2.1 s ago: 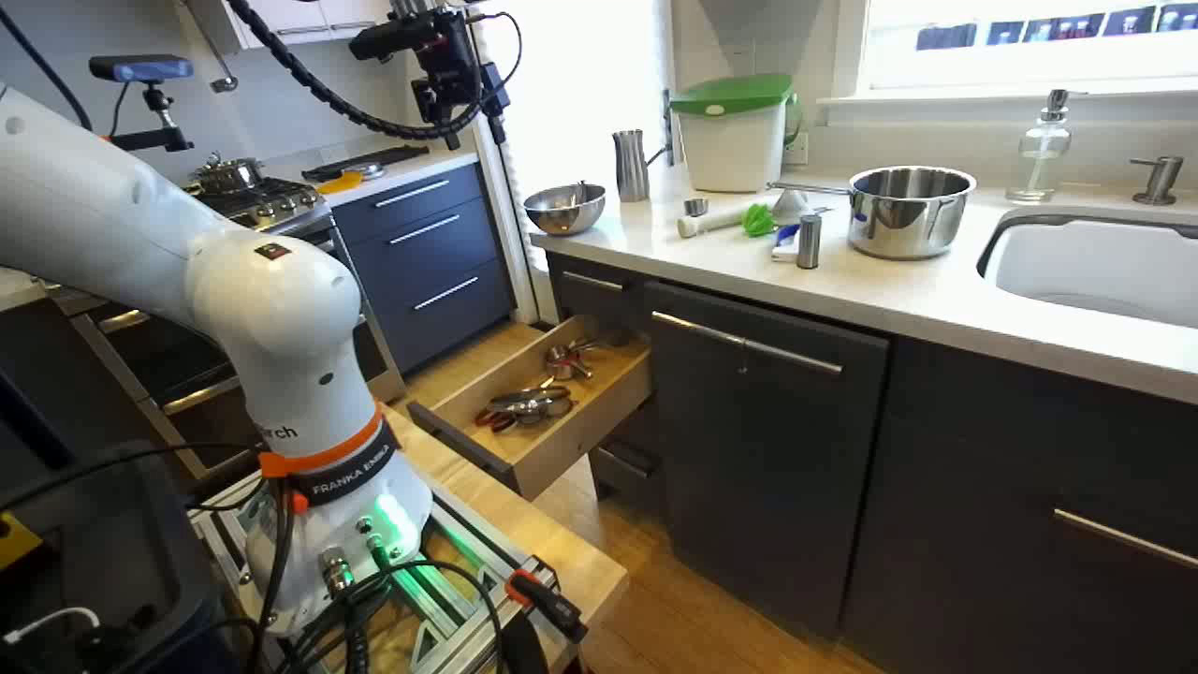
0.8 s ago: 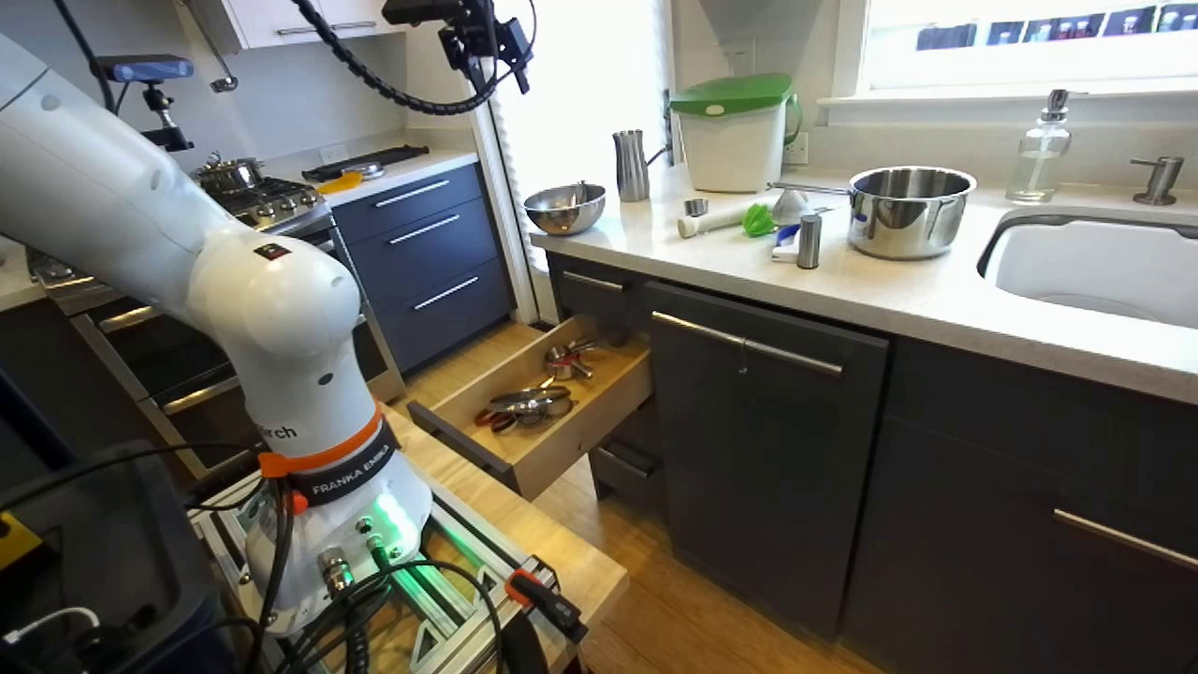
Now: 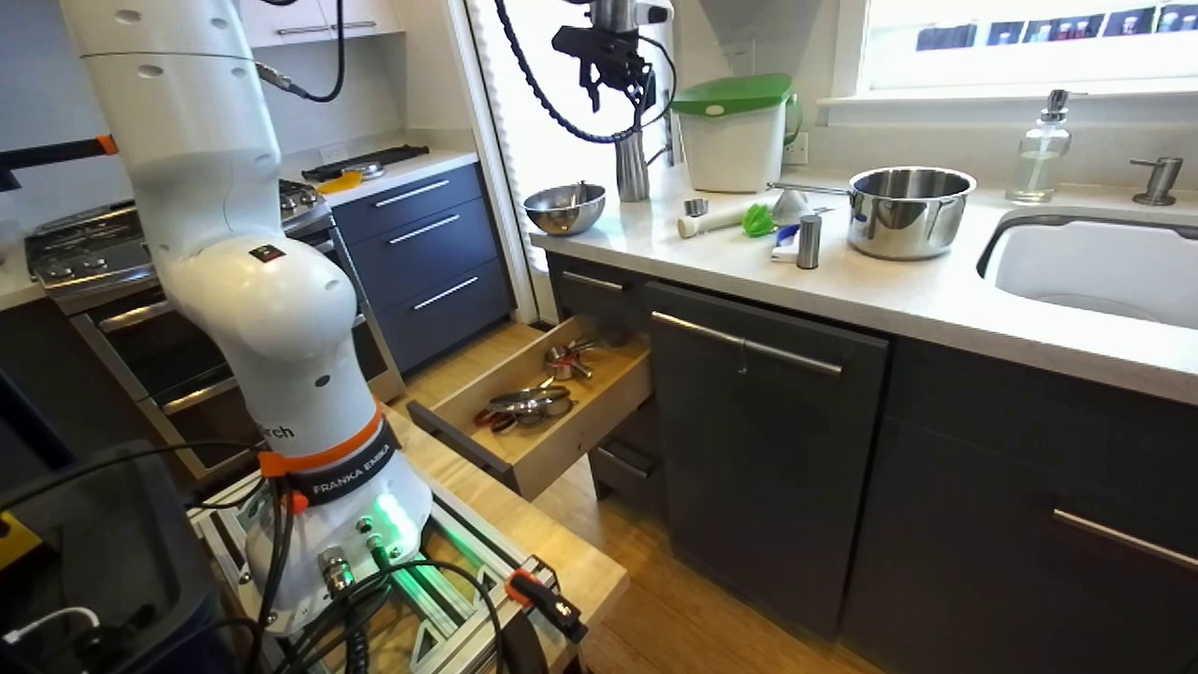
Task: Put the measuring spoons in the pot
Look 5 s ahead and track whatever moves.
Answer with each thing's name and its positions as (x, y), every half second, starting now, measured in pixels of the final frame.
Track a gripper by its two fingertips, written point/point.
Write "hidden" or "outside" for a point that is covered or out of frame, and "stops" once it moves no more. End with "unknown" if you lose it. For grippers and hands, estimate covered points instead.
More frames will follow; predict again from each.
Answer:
gripper: (636, 126)/(598, 113) (631, 144)/(595, 126) (631, 130)/(593, 117) (619, 113)/(580, 115) (601, 101)/(561, 104) (579, 102)/(541, 103) (580, 101)/(542, 103) (581, 130)/(543, 127) (593, 168)/(562, 162) (596, 176)/(571, 171) (591, 181)/(577, 177)

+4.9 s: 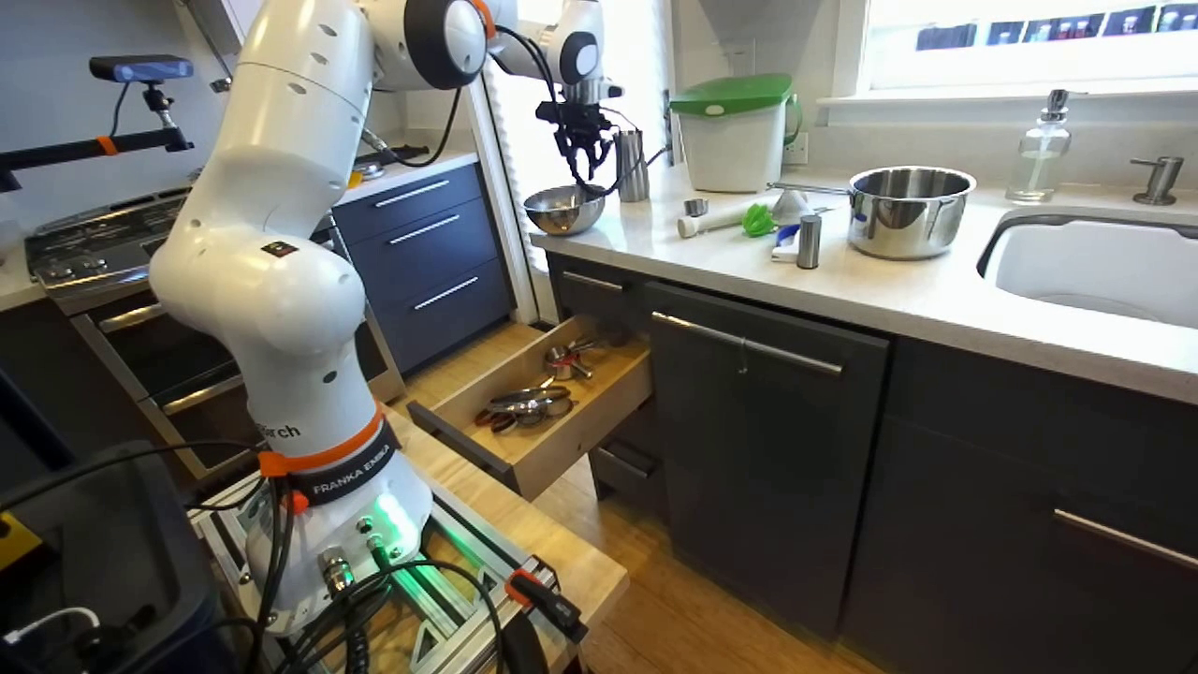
metal measuring spoons: (577, 200) (576, 181) (575, 162) (601, 124) (621, 123) (682, 124) (751, 124) (815, 125) (831, 146) (847, 167) (861, 185)
gripper: (592, 179)/(576, 175) (586, 176)/(584, 175) (577, 133)/(575, 133) (598, 81)/(596, 81) (633, 83)/(631, 82) (728, 64)/(726, 64) (752, 62)/(750, 62) (840, 75)/(838, 74) (891, 92)/(890, 91) (904, 111)/(903, 110) (870, 152)/(869, 152)

